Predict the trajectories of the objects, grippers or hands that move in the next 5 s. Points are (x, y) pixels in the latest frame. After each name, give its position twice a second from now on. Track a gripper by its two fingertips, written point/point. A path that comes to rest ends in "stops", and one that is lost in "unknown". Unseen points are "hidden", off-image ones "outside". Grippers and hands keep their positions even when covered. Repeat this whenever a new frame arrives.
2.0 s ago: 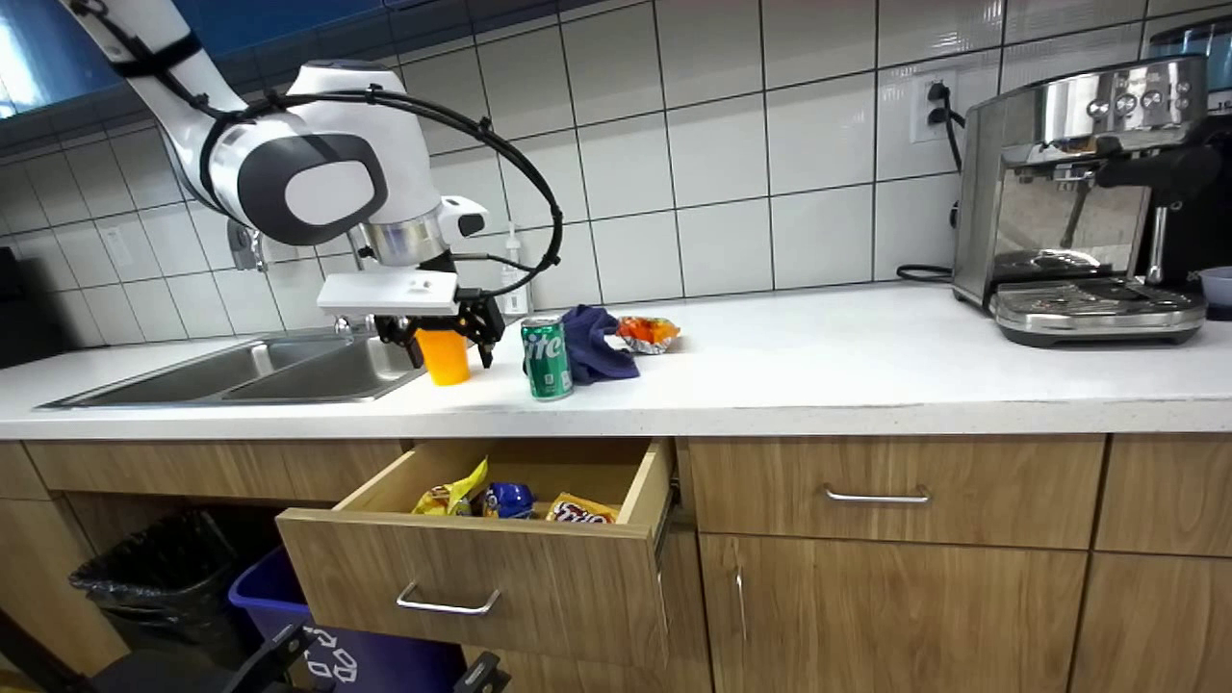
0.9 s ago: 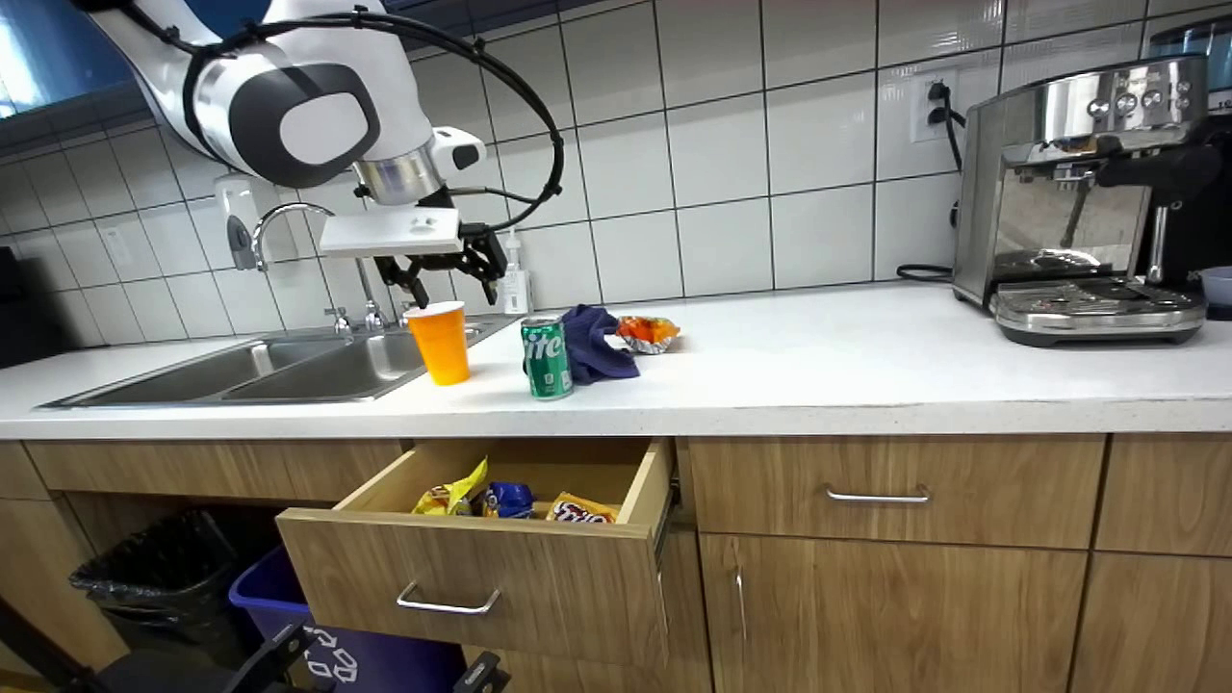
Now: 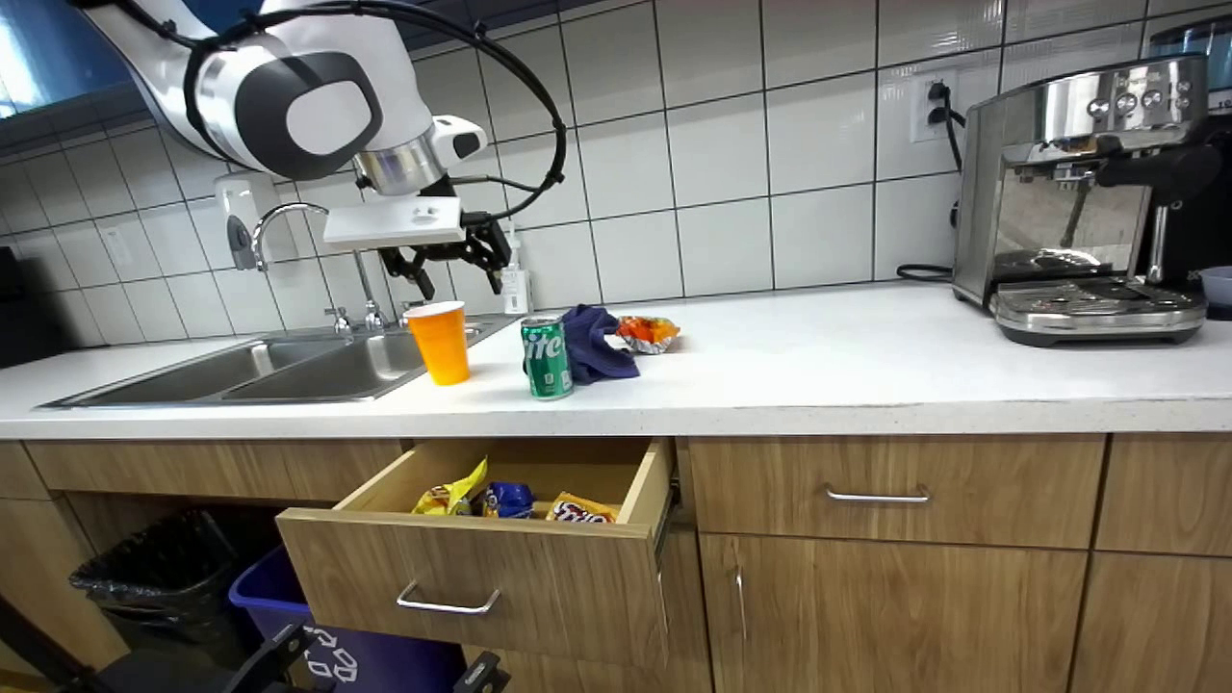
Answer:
gripper: (497, 289)/(434, 297) (534, 270)/(473, 276) (575, 258)/(520, 258) (603, 249)/(555, 243) (606, 251)/(560, 244) (606, 253)/(561, 245) (602, 276)/(560, 264) (616, 277)/(575, 264) (637, 285)/(598, 273) (649, 296)/(612, 282) (657, 308)/(622, 293)

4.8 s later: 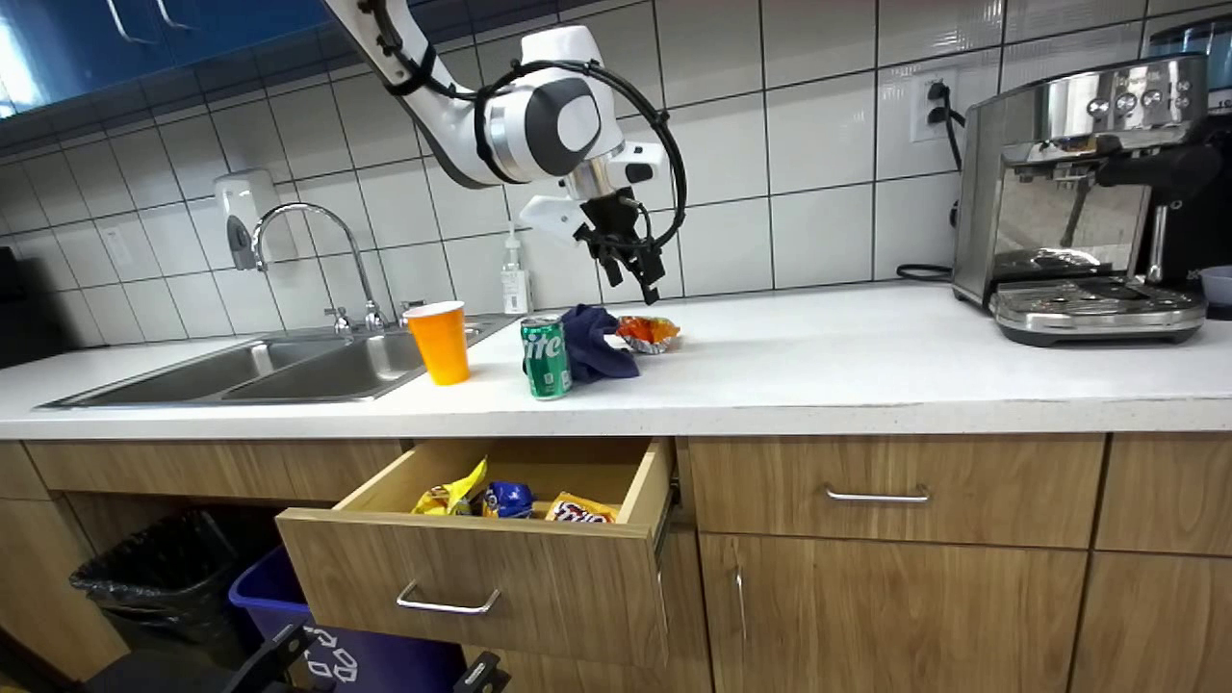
orange chip bag: (645, 335) (645, 335) (645, 335) (645, 335) (645, 335) (644, 334) (643, 333) (638, 326) (633, 319) (635, 301) (635, 282)
gripper: (654, 302)/(618, 288) (663, 315)/(628, 299) (666, 322)/(634, 304) (670, 328)/(639, 310) (673, 335)/(643, 316) (669, 336)/(649, 323) (661, 331)/(658, 329) (660, 331)/(660, 330) (652, 314)/(652, 314) (637, 270)/(637, 269) (630, 252)/(629, 252)

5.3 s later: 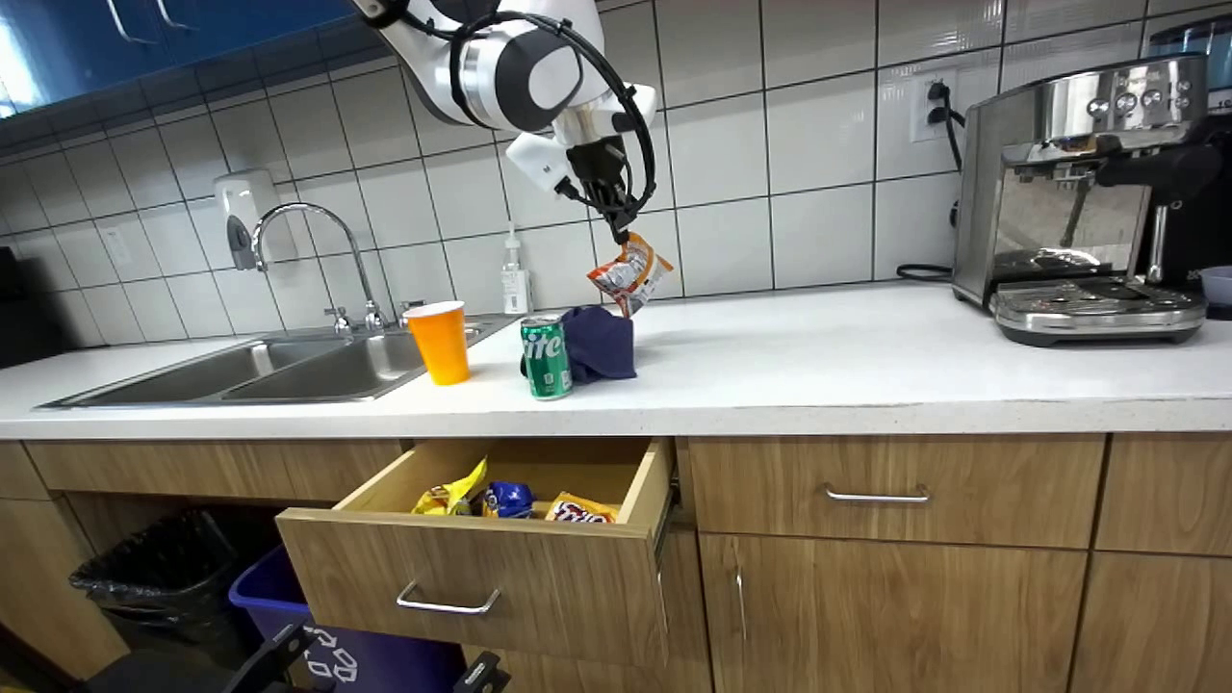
orange chip bag: (631, 273) (625, 260) (619, 249) (618, 248) (612, 256) (604, 267) (596, 280) (588, 314) (568, 339) (552, 365) (539, 388)
gripper: (624, 243)/(624, 243) (618, 227)/(618, 226) (609, 217)/(609, 216) (606, 213)/(606, 213) (604, 208)/(604, 208) (594, 215)/(594, 214) (584, 236)/(583, 236) (580, 265)/(580, 265) (563, 291)/(563, 291) (545, 317)/(545, 316) (531, 342)/(530, 342)

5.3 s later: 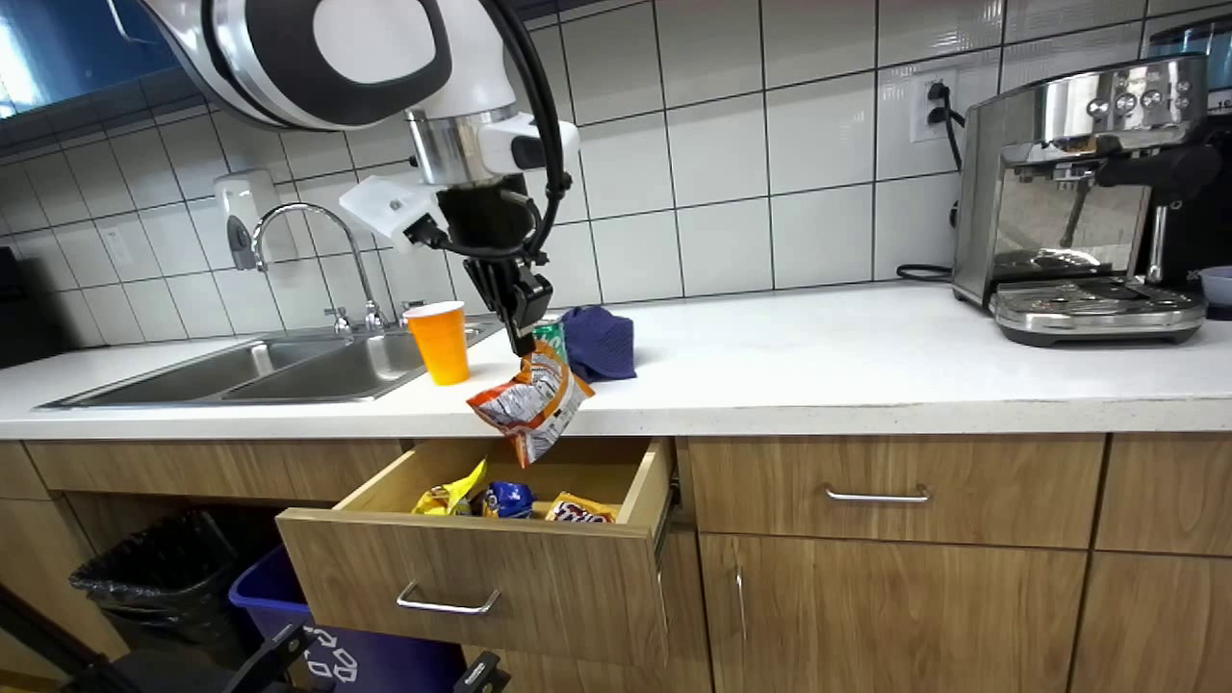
orange chip bag: (531, 402) (530, 413) (533, 437) (556, 457) (572, 475) (580, 487) (588, 497) stops
gripper: (527, 352)/(526, 352) (525, 364)/(525, 364) (529, 387)/(528, 386) (553, 408)/(553, 408) (566, 434)/(566, 433) (577, 446)/(565, 438) (591, 441)/(554, 420) (600, 425)/(556, 402) (598, 431)/(554, 408) (585, 464)/(542, 438) (574, 489)/(531, 462)

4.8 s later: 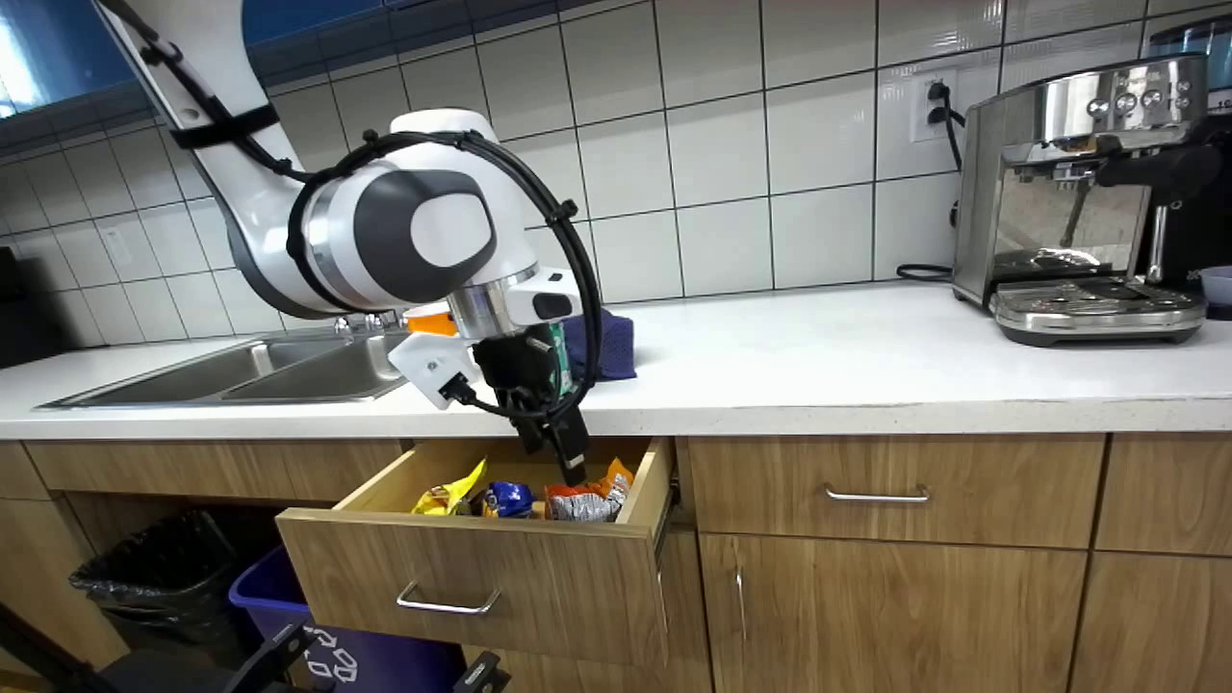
gripper: (577, 480)/(534, 454) (576, 495)/(533, 467) (576, 496)/(533, 469) (572, 482)/(529, 457) (563, 470)/(520, 447) (555, 461)/(512, 436) (546, 435)/(502, 414) (531, 408)/(484, 392) (510, 417)/(459, 400) stops

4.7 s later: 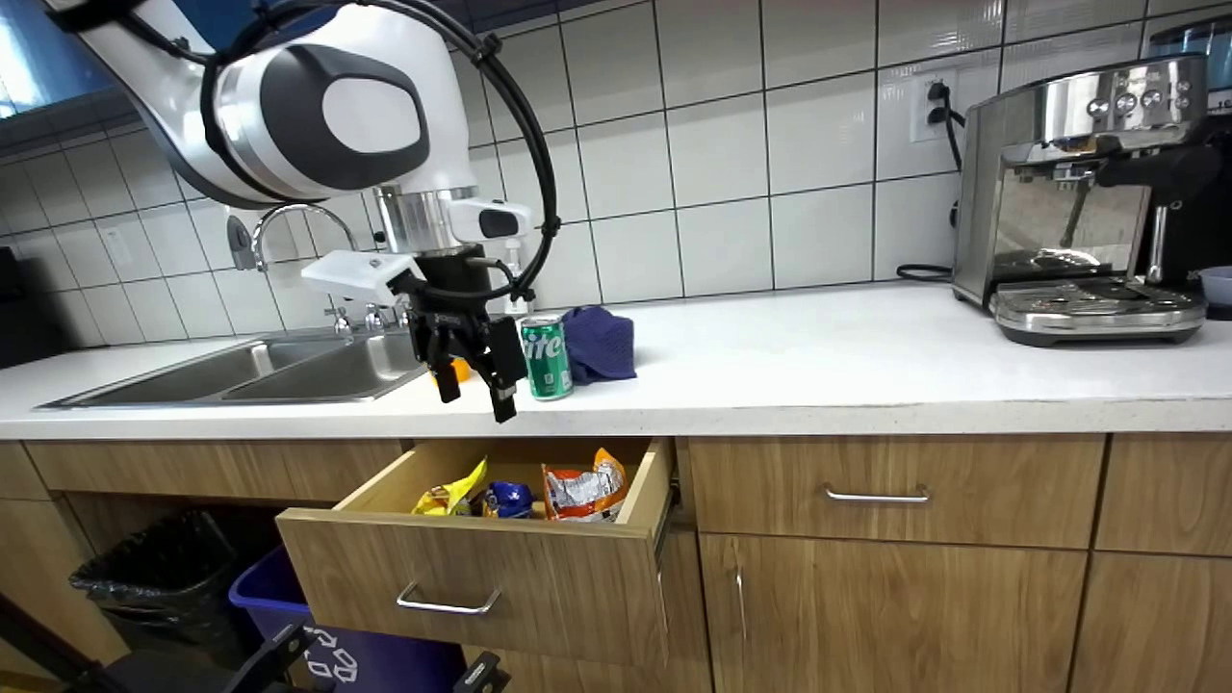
gripper: (507, 417)/(453, 402) (501, 420)/(446, 405) (479, 436)/(420, 422) (467, 450)/(401, 437) (467, 454)/(398, 443) (468, 463)/(396, 455) (466, 500)/(392, 490) (470, 543)/(395, 531) (480, 576)/(403, 565) (492, 580)/(413, 571) (506, 572)/(427, 568)

